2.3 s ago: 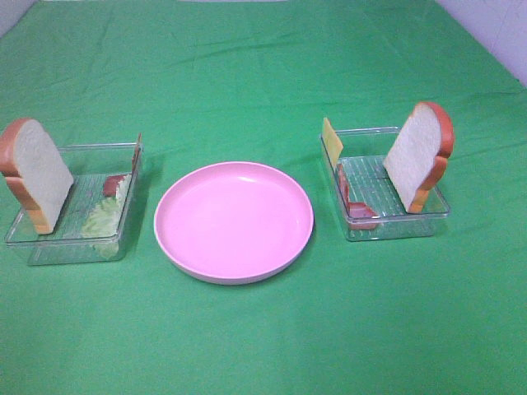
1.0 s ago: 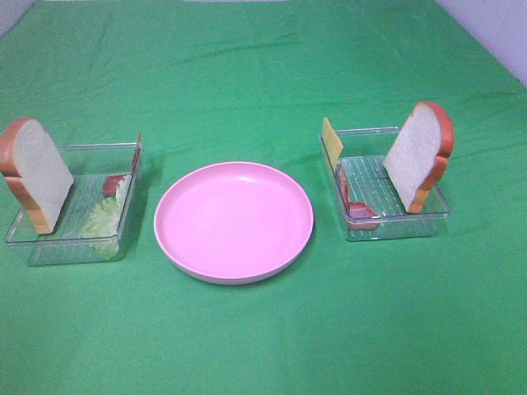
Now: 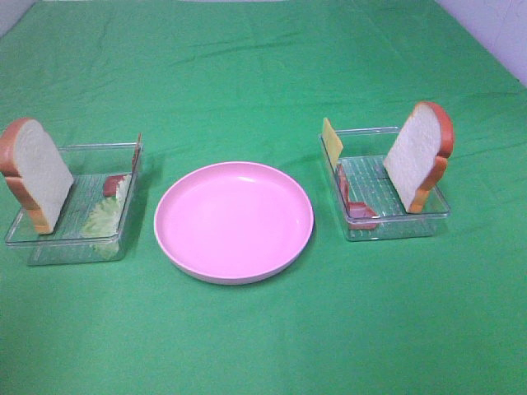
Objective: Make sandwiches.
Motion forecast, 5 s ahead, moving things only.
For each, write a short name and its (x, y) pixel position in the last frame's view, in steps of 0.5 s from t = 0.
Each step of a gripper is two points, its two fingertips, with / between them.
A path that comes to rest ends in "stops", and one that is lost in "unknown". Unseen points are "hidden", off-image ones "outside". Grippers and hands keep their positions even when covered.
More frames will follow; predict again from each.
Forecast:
white bread slice: (35, 174) (35, 174) (35, 174) (35, 174) (35, 174) (28, 161) (15, 111) (88, 33) (196, 98) (230, 145) (252, 184)
left gripper: outside outside (0, 136)/(12, 137) (0, 153)/(45, 154) (9, 155)/(43, 156) (5, 140)/(29, 140) (0, 89)/(8, 87) outside (176, 87)/(204, 85) (198, 122)/(225, 120) (224, 161)/(249, 160)

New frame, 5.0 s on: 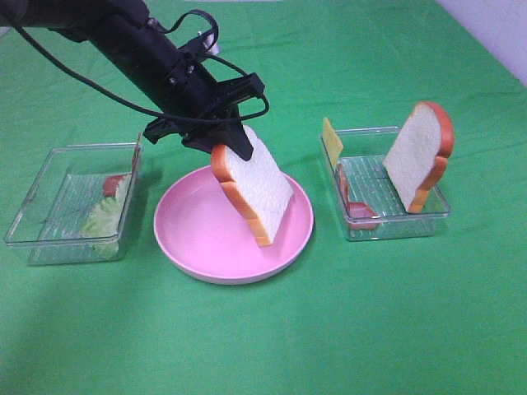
white bread slice: (252, 184) (255, 200) (246, 207) (237, 220) stops
left gripper: (224, 161)/(249, 160) (227, 176)/(253, 176) (206, 184)/(254, 181) (186, 169)/(241, 163) (171, 109)/(229, 106) (115, 92)/(175, 93) (101, 122)/(157, 125) (101, 161)/(149, 165) (100, 201)/(142, 206) (110, 210)/(131, 213) (114, 211)/(125, 214)

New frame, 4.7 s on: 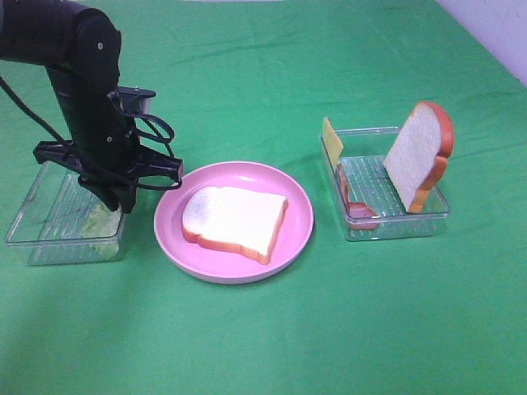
green lettuce leaf: (107, 218) (105, 218) (106, 219) (108, 213) (110, 207) (127, 196) (208, 166) (253, 171) (266, 197) (231, 211) (223, 211)
left gripper: (114, 211)/(128, 213) (114, 211)/(125, 214) (109, 209)/(128, 211) (110, 201)/(125, 202) (111, 192)/(122, 193) (127, 180)/(134, 180) (203, 151)/(210, 148) (240, 159)/(247, 155) (244, 188)/(251, 184) (201, 199)/(207, 197) (181, 191)/(211, 189)

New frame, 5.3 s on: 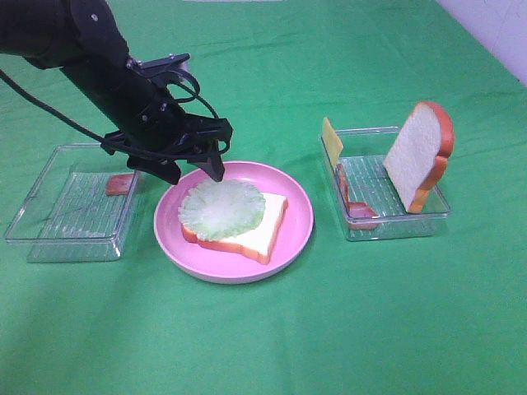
bacon strip: (128, 170) (128, 170) (128, 170) (128, 170) (128, 170) (128, 170) (127, 165) (181, 168) (244, 171) (263, 187) (242, 204)
left gripper: (175, 184)/(219, 181) (123, 127)/(176, 130) (72, 71)/(133, 79) (78, 131)/(135, 138) (104, 150)/(157, 154) (126, 156)/(144, 158) (131, 146)/(138, 146) (179, 149)/(185, 148) (232, 153)/(239, 152) (241, 169)/(248, 168) (203, 175)/(227, 180)

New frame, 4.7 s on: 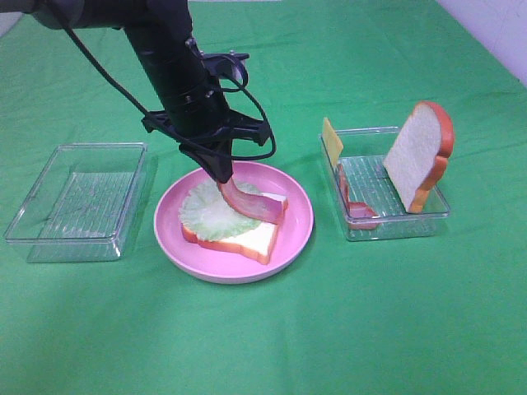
bacon strip: (248, 202) (238, 205) stops
left gripper: (221, 183)/(227, 182) (188, 169)/(227, 178) (152, 97)/(204, 109) (52, 127)/(75, 137) outside outside outside outside outside outside outside
right gripper: outside outside outside outside outside outside outside outside outside (383, 109)/(440, 114) (334, 150)/(388, 145)

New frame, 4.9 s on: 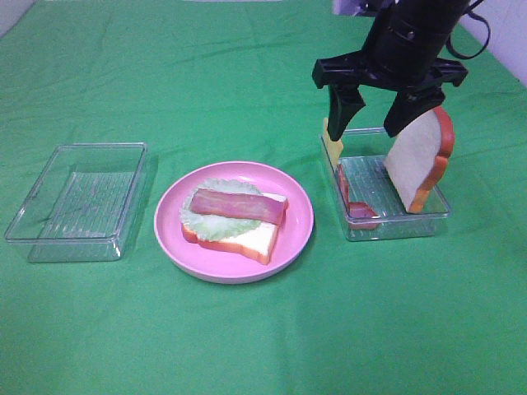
bacon strip: (353, 202) (353, 202) (355, 201) (359, 200) (354, 177) (296, 154) (229, 162) (222, 181) (215, 200) (212, 208) (212, 208)
right gripper: (334, 140)/(390, 136) (332, 177)/(383, 171) (338, 183)/(367, 179) (348, 185)/(361, 183) (346, 162)/(351, 160) (288, 136)/(294, 137) (224, 142)/(234, 144) (225, 159)/(245, 161) (226, 177)/(256, 178) (246, 168)/(282, 170) (279, 143)/(318, 144)

